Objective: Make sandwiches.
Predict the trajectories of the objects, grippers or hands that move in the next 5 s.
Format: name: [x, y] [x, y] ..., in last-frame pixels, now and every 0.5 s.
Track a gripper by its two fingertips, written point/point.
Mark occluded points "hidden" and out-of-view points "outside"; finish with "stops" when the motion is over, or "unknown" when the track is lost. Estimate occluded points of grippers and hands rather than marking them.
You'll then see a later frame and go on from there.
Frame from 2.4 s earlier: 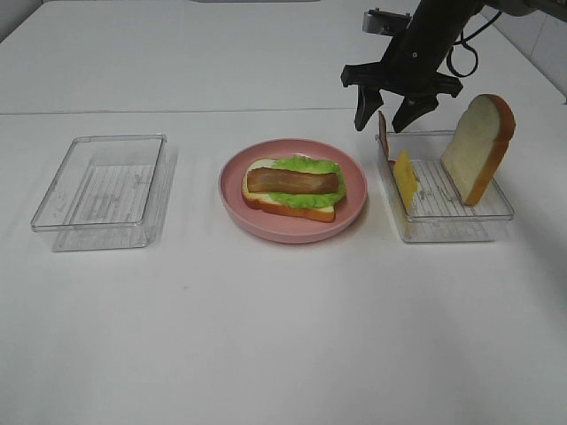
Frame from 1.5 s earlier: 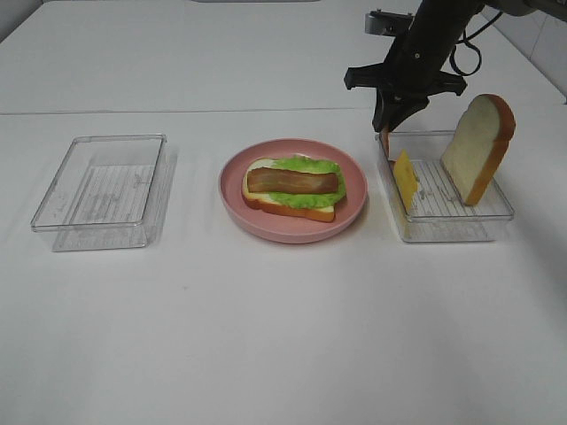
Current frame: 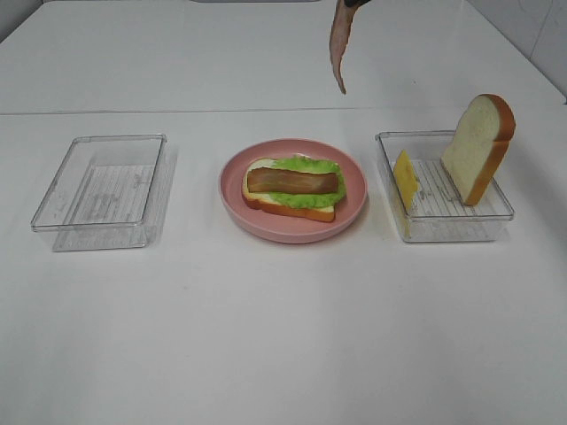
bacon strip: [340, 41] [270, 84] [242, 116] [239, 134] [246, 157] [269, 171] [279, 174] [283, 176] stops
black robot gripper: [346, 4]/[350, 6] [273, 52]/[276, 58] [242, 84]/[245, 93] [240, 104]/[243, 112] [261, 135]/[266, 143] [294, 149]/[298, 155] [294, 149]/[322, 151] [298, 144]/[352, 139] [346, 127]/[417, 113] [376, 137]/[451, 134] [372, 173]/[441, 175]

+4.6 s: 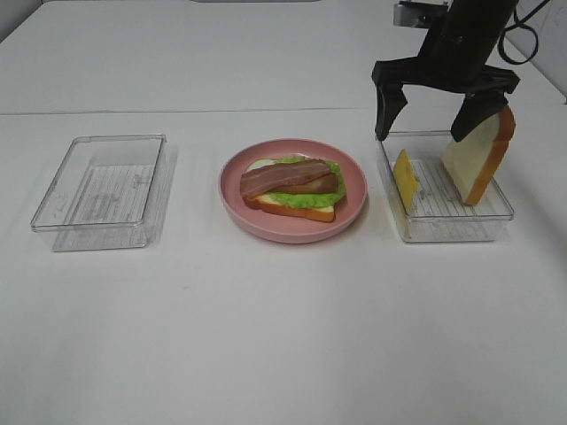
yellow cheese slice: [405, 180] [405, 180] [405, 180] [406, 180] [409, 182] [369, 164] [317, 141] [273, 131] [282, 157] [283, 158] [297, 162]
black robot gripper: [381, 140]/[456, 141] [369, 182]/[438, 183] [385, 184]/[424, 185] [392, 185]/[419, 185] [400, 184]/[409, 184] [363, 160]/[367, 163] [313, 131]/[317, 136] [271, 114]/[275, 121] [277, 143]/[282, 148] [281, 144]/[285, 150] [284, 133]/[319, 149]

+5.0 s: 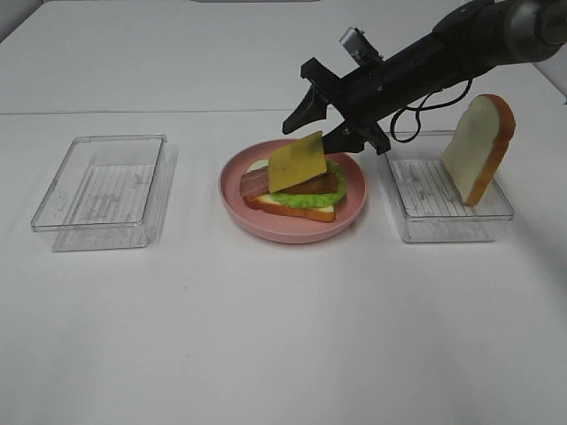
yellow cheese slice: [297, 162] [299, 174] stops
white bread slice: [478, 149] [478, 149] [478, 149] [478, 149] [478, 149] [478, 149] [478, 149] [478, 152] [476, 152] [477, 138] [489, 69]
black robot gripper: [284, 133]/[319, 149] [307, 122]/[348, 141] [344, 78]/[408, 86] [411, 55]/[481, 59] [453, 56]/[523, 58] [459, 93]/[518, 96] [465, 130]/[513, 134] [476, 146]/[499, 142] [475, 146]/[497, 142] [477, 131]/[499, 127] [491, 55]/[511, 55]

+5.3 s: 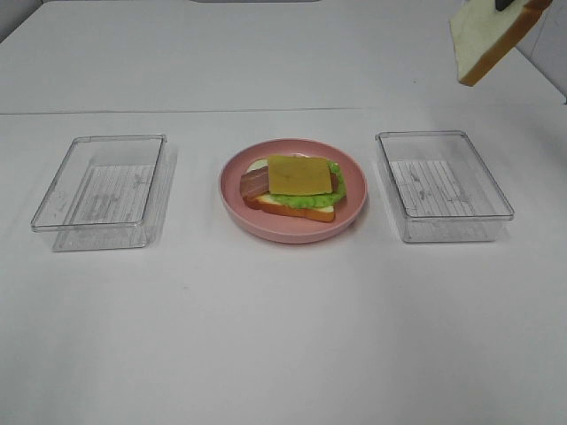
white bread slice: [496, 28] [402, 69] [307, 111] [281, 137] [279, 157] [284, 164] [291, 168] stops
black robot gripper: [499, 10]/[519, 12] [404, 58]/[424, 67] [307, 104]/[326, 116] [282, 130]/[300, 143] [281, 149]/[301, 161] [284, 148]/[318, 165] [312, 140]/[359, 158] [378, 137]/[446, 141] [439, 140]/[521, 135] [472, 144]/[550, 140] [494, 148]/[565, 144]

